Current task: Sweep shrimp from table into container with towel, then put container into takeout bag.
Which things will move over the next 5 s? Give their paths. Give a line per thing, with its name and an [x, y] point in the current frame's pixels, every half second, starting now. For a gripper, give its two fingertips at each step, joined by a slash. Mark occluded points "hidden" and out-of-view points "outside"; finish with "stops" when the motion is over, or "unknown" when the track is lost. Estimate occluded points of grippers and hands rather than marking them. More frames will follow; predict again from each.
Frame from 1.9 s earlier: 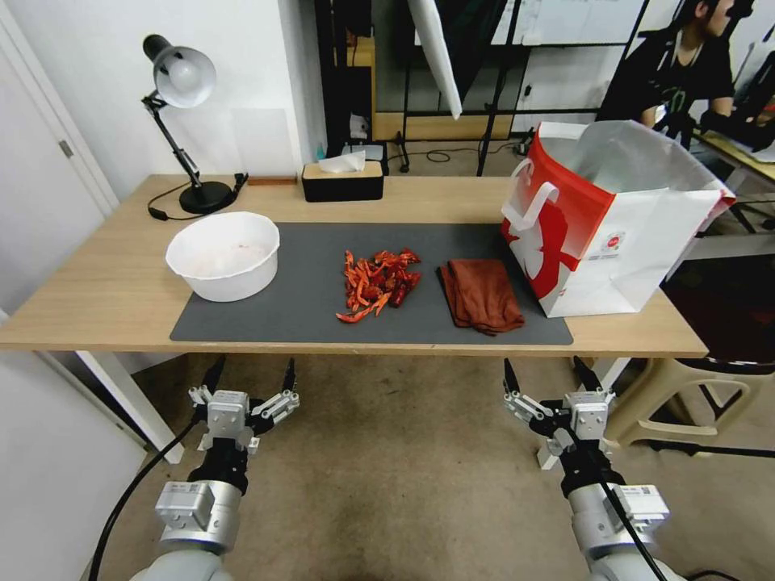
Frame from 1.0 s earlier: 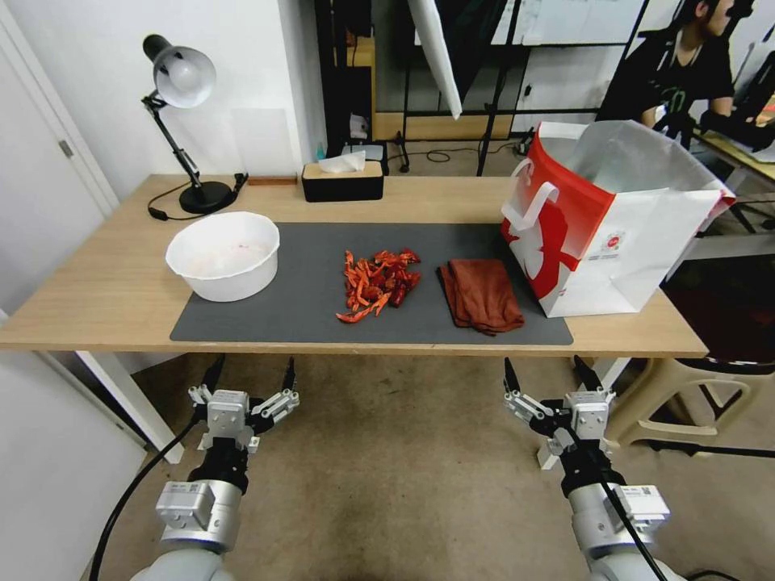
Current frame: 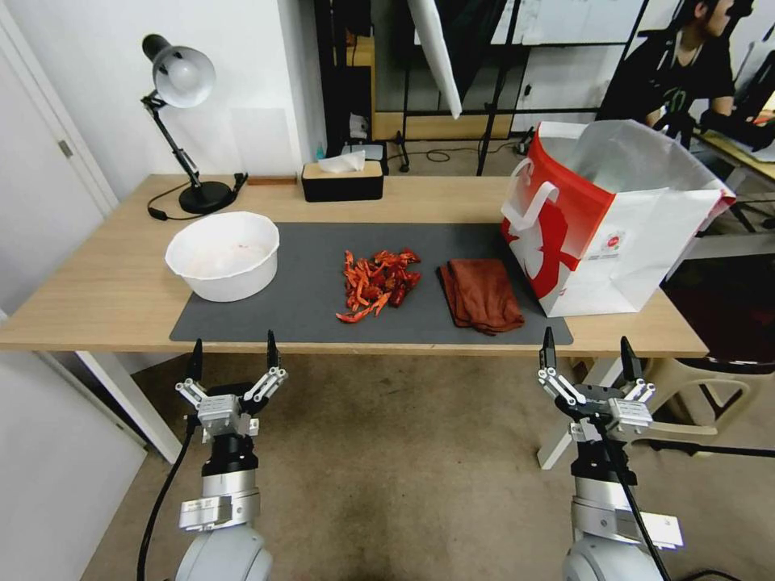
robot's left gripper: [202, 343]/[270, 335] [204, 341]/[272, 334] [194, 311]/[259, 306] [180, 265]/[242, 267] [174, 230]/[231, 243] [185, 224]/[235, 250] [198, 243]/[236, 281] [203, 244]/[231, 287] [205, 246]/[220, 295] [220, 247]/[219, 297] [218, 258]/[201, 303]
robot's right gripper: [624, 340]/[551, 331] [621, 341]/[549, 332] [618, 341]/[546, 334] [612, 344]/[541, 338] [608, 341]/[538, 334] stops

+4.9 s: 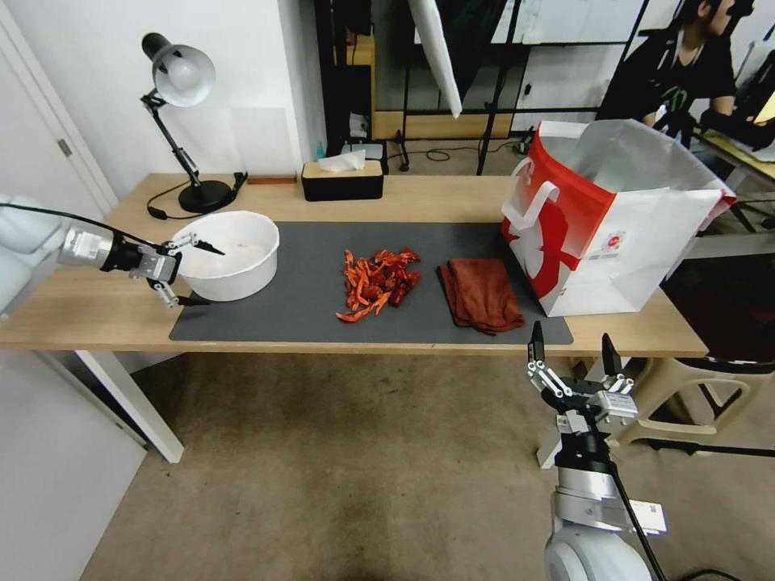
white plastic bowl: [224, 255] [224, 255] [224, 255] [224, 255] [225, 248] [239, 240] [284, 242] [325, 279] [334, 347] [318, 392] [319, 422]
robot's left gripper: [220, 256]/[205, 303] [216, 262]/[196, 300] [216, 268]/[194, 302] [219, 276]/[206, 295] [206, 289]/[206, 290] [206, 280]/[206, 281] [256, 279]/[256, 280] [281, 300]/[280, 300] [288, 340]/[288, 340] [270, 404]/[270, 404] [262, 452]/[262, 452]

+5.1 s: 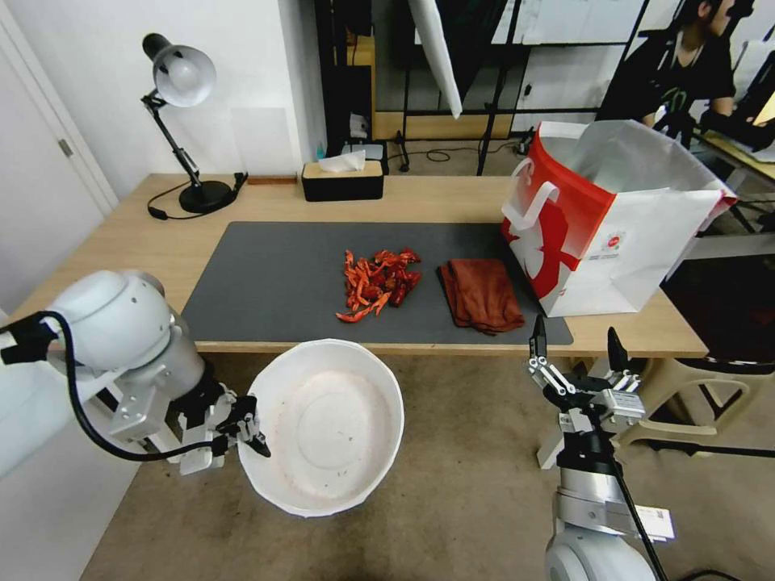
white plastic bowl: [321, 427] [336, 434] [350, 438] [356, 432] [356, 425] [368, 427] [373, 422] [378, 416] [378, 414] [375, 414] [372, 418]
robot's left gripper: [265, 451]/[265, 451] [284, 453]/[284, 453] [300, 460]/[300, 460] [306, 458]/[306, 458] [306, 441]/[306, 441] [319, 443]/[319, 443] [317, 435]/[317, 435] [328, 434]/[328, 434] [334, 424]/[334, 424] [326, 428]/[325, 428] [322, 433]/[322, 433]
robot's right gripper: [611, 330]/[542, 319] [617, 333]/[547, 321] [616, 332]/[546, 320] [620, 331]/[550, 319] [618, 325]/[550, 313] [611, 321]/[545, 309] [591, 310]/[527, 299] [581, 293]/[521, 282] [582, 272]/[524, 262] [547, 263]/[493, 256] [530, 268]/[480, 261]

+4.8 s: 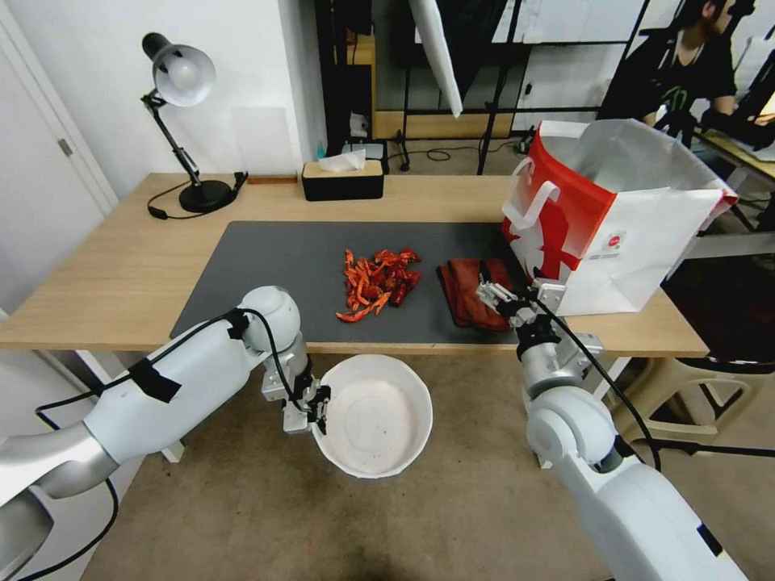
reddish-brown towel: [481, 295] [481, 295] [481, 295] [481, 295] [480, 294] [478, 292] [475, 291] [479, 279] [475, 240] [460, 210] [440, 206]
robot's right gripper: [535, 269]/[484, 262] [518, 276]/[470, 268] [509, 279]/[463, 271] [502, 287]/[456, 280] [507, 295]/[460, 290] [502, 295]/[462, 291] [487, 294]/[472, 293] [486, 287]/[481, 287] [488, 269]/[483, 269] [482, 209]/[478, 209] [458, 204]/[454, 204]

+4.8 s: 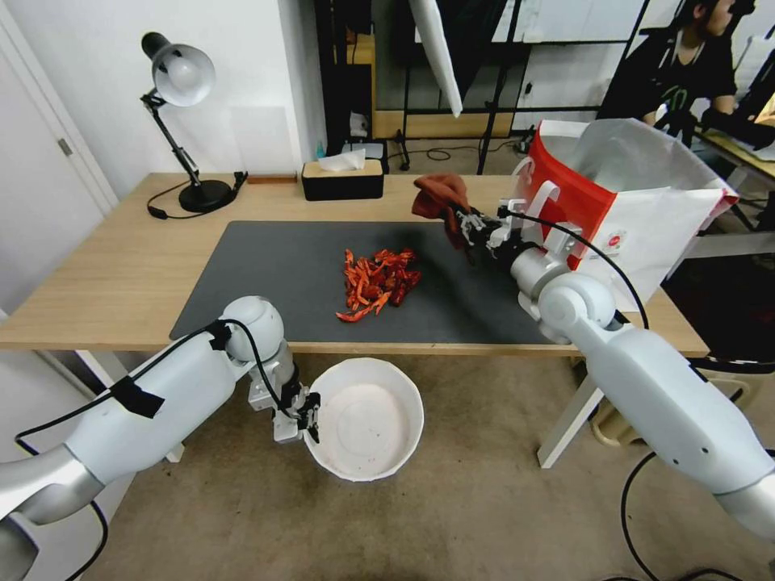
white plastic bowl: [363, 419] [363, 414] [362, 410] [363, 405] [364, 400] [364, 395] [370, 391] [379, 395] [379, 392] [376, 387] [376, 385]
reddish-brown towel: [444, 206] [432, 207] [420, 208] [412, 216] [406, 228] [401, 241] [396, 247] [393, 254] [390, 263] [389, 273] [393, 284]
pile of red shrimp: [377, 283] [377, 283] [377, 283] [377, 283] [377, 283] [377, 283] [376, 285] [373, 290] [370, 297] [370, 303] [368, 310]
robot's left gripper: [316, 438]/[316, 438] [312, 439]/[311, 439] [313, 432]/[313, 432] [315, 425]/[315, 425] [317, 420]/[317, 420] [319, 416]/[319, 416] [325, 415]/[325, 415] [334, 417]/[333, 417] [332, 414]/[331, 414] stops
robot's right gripper: [468, 203]/[464, 203] [444, 197]/[441, 197] [433, 197]/[430, 197] [425, 215]/[421, 216] [417, 232]/[414, 233] [416, 245]/[413, 246] [412, 250]/[409, 251] [408, 258]/[405, 260] [405, 273]/[402, 274] [404, 283]/[401, 284] [409, 293]/[406, 295]

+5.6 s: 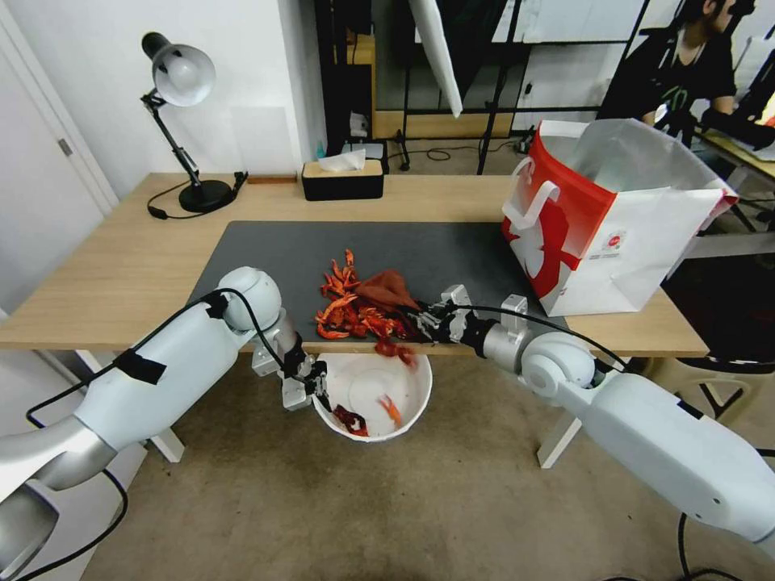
white plastic bowl: [372, 384] [369, 382] [367, 380] [360, 381] [353, 382] [347, 382] [343, 381] [337, 382] [332, 382] stops
reddish-brown towel: [387, 295] [385, 315] [383, 334] [385, 288] [388, 242] [385, 205] [369, 207] [358, 221] [351, 236] [349, 246] [344, 251]
pile of red shrimp: [362, 327] [355, 342] [348, 357] [344, 358] [341, 359] [339, 359] [337, 358] stops
robot's left gripper: [327, 408]/[327, 408] [324, 406]/[324, 406] [324, 405]/[324, 406] [322, 407]/[322, 407] [313, 408]/[313, 408] [305, 409]/[305, 409] [301, 410]/[301, 410] [297, 412]/[296, 412] [291, 412]/[291, 413] stops
robot's right gripper: [405, 304]/[402, 306] [402, 317]/[399, 319] [403, 337]/[400, 340] [411, 339]/[408, 342] [421, 257]/[418, 259] [404, 205]/[401, 206] [385, 206]/[382, 207] [372, 221]/[368, 222] [363, 239]/[360, 241] [367, 249]/[364, 251] [357, 258]/[354, 260]

